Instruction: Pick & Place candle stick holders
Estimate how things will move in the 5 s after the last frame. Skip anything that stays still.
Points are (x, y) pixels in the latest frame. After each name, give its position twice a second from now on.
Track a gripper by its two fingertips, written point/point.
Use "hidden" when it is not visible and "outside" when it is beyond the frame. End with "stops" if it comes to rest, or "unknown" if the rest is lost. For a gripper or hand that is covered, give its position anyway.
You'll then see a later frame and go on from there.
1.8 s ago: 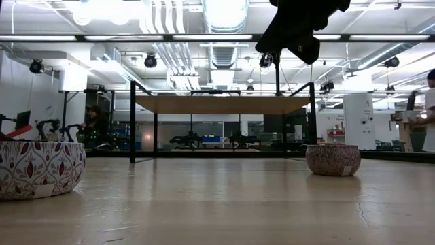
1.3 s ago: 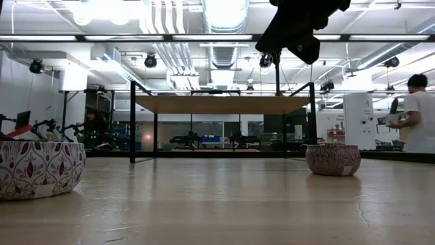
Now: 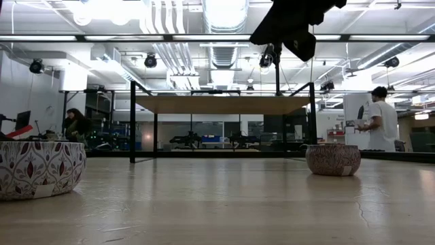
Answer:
tall black candlestick holder: hidden hidden (99, 53) (152, 47) (183, 38) (180, 39) (183, 39) (206, 42) (237, 45) (268, 48) (284, 52)
robot's right gripper: (252, 41)/(252, 41) (233, 6)/(233, 7) outside/(218, 0) outside outside/(160, 0) outside (161, 1)/(161, 1) (198, 11)/(198, 11) (235, 37)/(235, 37) (262, 34)/(262, 34) (280, 38)/(280, 38)

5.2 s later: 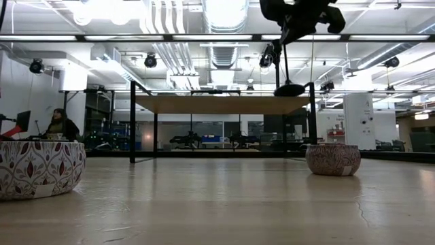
tall black candlestick holder: (287, 54) (289, 55) (291, 56) (292, 57) (284, 53) (273, 52) (268, 55) stops
robot's right gripper: (281, 43)/(282, 43) (285, 47)/(285, 47) (287, 48)/(288, 48) (287, 47)/(288, 48) (285, 45)/(285, 45) (272, 40)/(273, 40) (266, 45)/(266, 45) (263, 50)/(264, 50) (257, 47)/(266, 49) (248, 18)/(255, 25) (335, 54)/(343, 62)

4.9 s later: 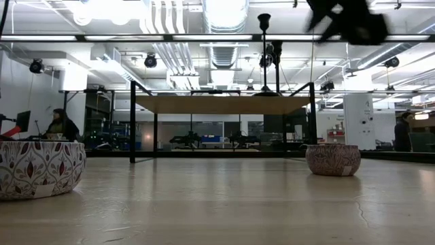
small pink patterned candle holder: (333, 160) (333, 160) (336, 160) (340, 161) (340, 161) (339, 160) (334, 157) (290, 109) (249, 76) (225, 73) (201, 69)
robot's left gripper: outside outside (157, 28)/(163, 9) (163, 28)/(169, 7) (164, 27)/(171, 6) (164, 27)/(170, 7) (164, 27)/(170, 7) (164, 27)/(170, 6) (159, 29)/(163, 9) (151, 33)/(154, 15) (145, 21)/(150, 0)
robot's right gripper: (307, 33)/(313, 43) (352, 112)/(362, 116) (343, 147)/(352, 150) (350, 132)/(356, 134) (352, 142)/(359, 144) (349, 149)/(356, 151) (349, 151)/(351, 151) (306, 111)/(306, 112) (251, 64)/(251, 64) (218, 63)/(219, 63) (216, 68)/(216, 68)

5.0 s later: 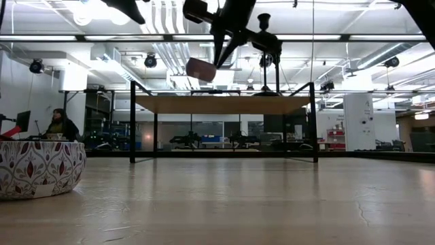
small pink patterned candle holder: (201, 69) (206, 75) (210, 81) (211, 85) (211, 87) stops
robot's left gripper: (145, 21)/(150, 0) (143, 11)/outside (143, 9)/outside (142, 9)/outside (142, 9)/outside (142, 9)/outside (148, 6)/outside (166, 22)/(157, 12) (188, 53)/(181, 54) (204, 73)/(198, 77) (205, 82)/(200, 86)
robot's right gripper: (216, 68)/(216, 68) (219, 73)/(220, 73) (222, 77)/(222, 77) (220, 82)/(220, 82) (219, 84)/(219, 84) (217, 83)/(224, 86) (202, 47)/(211, 53) (219, 14)/(219, 14) outside outside outside

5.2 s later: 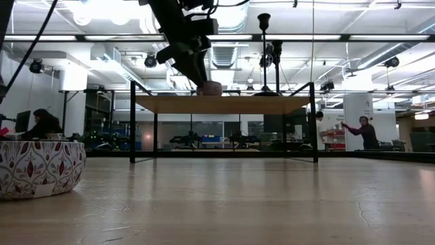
small pink patterned candle holder: (209, 90) (207, 88) (198, 90) (198, 90) (198, 90) (198, 90) (193, 88) (183, 90) (167, 91) (163, 93) (162, 94)
robot's left gripper: (204, 82)/(201, 85) (203, 84)/(202, 84) (193, 79)/(193, 79) (188, 74)/(188, 74) (197, 73)/(194, 74) (193, 80)/(192, 81) (192, 86)/(191, 86) (179, 87)/(179, 87) (160, 89)/(160, 89) (160, 87)/(160, 87) (158, 86)/(156, 87)

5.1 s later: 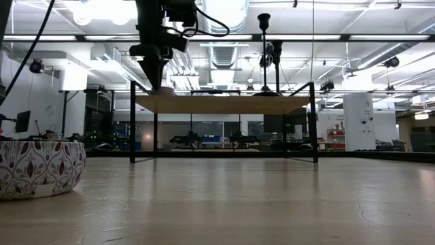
robot's left gripper: (157, 86)/(156, 87) (152, 73)/(151, 73) (152, 18)/(153, 12) outside outside outside (153, 23)/(154, 13) (114, 65)/(110, 56) (111, 105)/(105, 97) (79, 112)/(68, 105) (72, 154)/(59, 151)
robot's right gripper: outside outside outside outside (286, 31)/(286, 31) (311, 61)/(311, 61) (335, 51)/(335, 51) (343, 43)/(343, 43) stops

